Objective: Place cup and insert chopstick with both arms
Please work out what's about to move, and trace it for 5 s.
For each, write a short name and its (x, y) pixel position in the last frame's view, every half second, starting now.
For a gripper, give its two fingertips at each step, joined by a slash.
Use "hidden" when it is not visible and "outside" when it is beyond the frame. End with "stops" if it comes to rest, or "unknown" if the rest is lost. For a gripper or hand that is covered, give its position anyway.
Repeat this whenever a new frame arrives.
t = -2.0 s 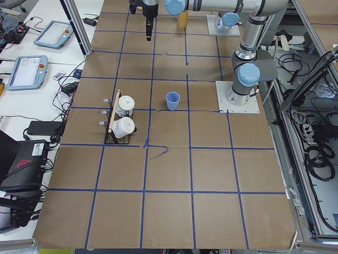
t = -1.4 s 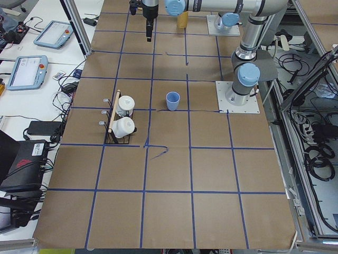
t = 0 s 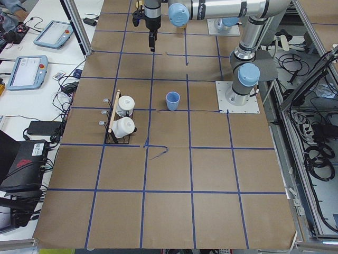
light blue cup: (173, 101) (173, 101) (173, 101) (173, 101) (173, 101) (172, 100) (171, 98) (167, 86) (165, 60) (154, 49) (153, 48)
left gripper: (153, 52)/(152, 49) (160, 73)/(159, 70) (167, 89)/(166, 87) (169, 93)/(168, 90) (172, 96)/(171, 94) (173, 97)/(172, 95) (171, 94)/(171, 92) (167, 80)/(167, 79) (165, 54)/(165, 52) (155, 43)/(155, 42) (154, 42)/(154, 41)

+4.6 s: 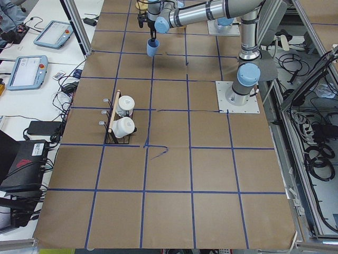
left gripper: (153, 42)/(153, 41) (154, 42)/(154, 41) (155, 42)/(155, 41) (156, 42)/(156, 40) (154, 44)/(153, 41) (148, 47)/(148, 44) (143, 50)/(142, 47) (142, 51)/(141, 48) (144, 51)/(143, 49) (147, 49)/(147, 46) (151, 47)/(151, 44)

